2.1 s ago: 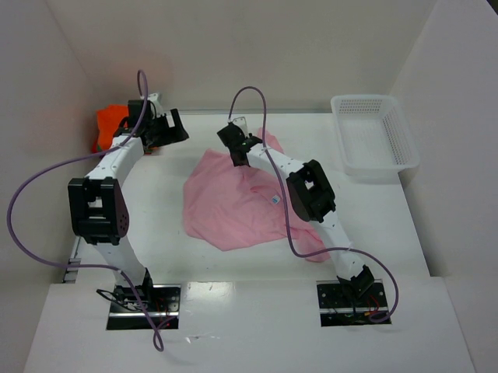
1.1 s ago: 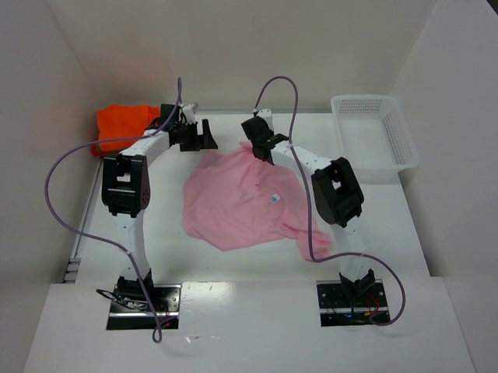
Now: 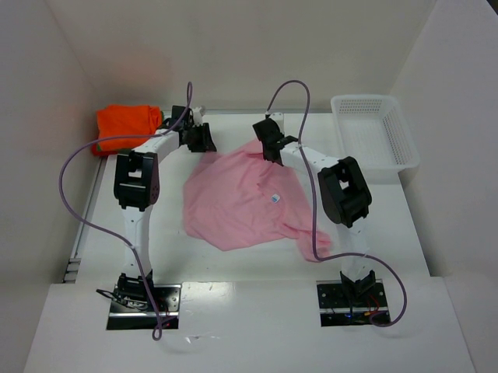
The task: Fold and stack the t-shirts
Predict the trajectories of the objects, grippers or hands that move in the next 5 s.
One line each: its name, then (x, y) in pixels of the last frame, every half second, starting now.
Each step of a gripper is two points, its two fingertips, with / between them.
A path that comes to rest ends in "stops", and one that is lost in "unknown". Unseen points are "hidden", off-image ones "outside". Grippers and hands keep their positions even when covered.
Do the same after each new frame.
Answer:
pink t-shirt: (249, 200) (248, 167) (248, 109) (258, 139) (232, 200) (249, 221) (246, 209) (246, 192) (246, 188) stops
robot's left gripper: (209, 151)/(216, 150) (211, 148)/(211, 148) (149, 66)/(149, 66) (106, 87)/(106, 87) (54, 126)/(54, 126) (146, 137)/(146, 137) (171, 156)/(171, 156) (172, 139)/(172, 139) (174, 130)/(174, 130) (173, 133)/(173, 133) (177, 134)/(177, 134)
robot's right gripper: (275, 153)/(275, 153) (287, 146)/(287, 146) (334, 75)/(334, 75) (401, 87)/(401, 87) (408, 123)/(408, 123) (330, 136)/(330, 136) (313, 161)/(313, 161) (311, 138)/(311, 138) (306, 130)/(306, 130) (302, 125)/(304, 125) (298, 123)/(311, 126)

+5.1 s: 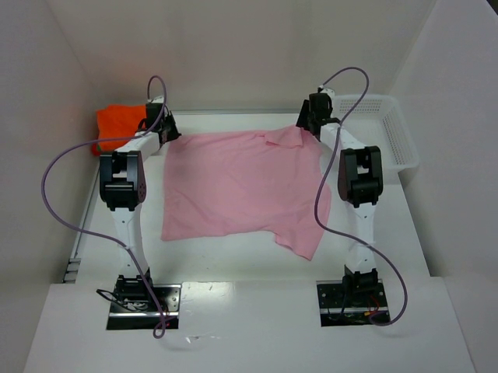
pink t-shirt: (246, 185) (246, 185) (246, 185) (246, 185) (246, 185) (246, 184) (247, 183) (249, 175) (250, 174) (251, 181) (252, 185)
robot's left gripper: (177, 134)/(177, 134) (178, 134)/(178, 134) (178, 134)/(178, 134) (178, 134)/(178, 134) (179, 137)/(179, 137) (179, 138)/(179, 138) (175, 131)/(175, 131) (168, 129)/(168, 129) (167, 113)/(167, 113) (168, 134)/(168, 134) (169, 144)/(169, 144)
robot's right gripper: (302, 122)/(315, 126) (300, 108)/(312, 112) (293, 127)/(303, 130) (292, 133)/(301, 135) (292, 128)/(299, 130) (296, 128)/(296, 128) (299, 125)/(299, 125) (304, 102)/(304, 102) (311, 122)/(311, 122) (312, 131)/(312, 131) (313, 156)/(313, 156)

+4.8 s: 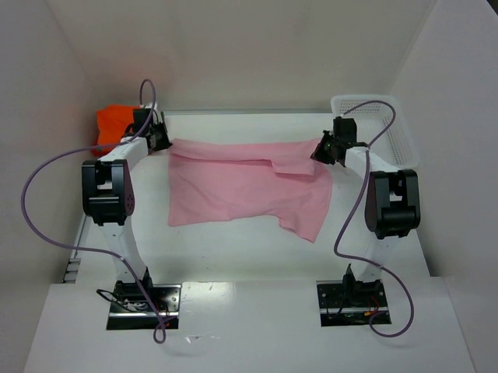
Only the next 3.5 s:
pink t-shirt: (252, 185) (252, 185) (252, 185) (252, 183) (251, 176) (251, 173) (251, 167) (252, 172)
robot's left gripper: (169, 144)/(169, 144) (172, 154)/(172, 154) (172, 159)/(172, 159) (171, 158)/(171, 158) (168, 128)/(168, 128) (171, 127)/(171, 127) (171, 117)/(171, 117) (173, 125)/(173, 125)
robot's right gripper: (313, 157)/(313, 157) (317, 160)/(317, 160) (316, 167)/(316, 167) (318, 147)/(318, 147) (317, 125)/(317, 125) (313, 121)/(313, 121) (313, 108)/(313, 108) (310, 115)/(310, 115)

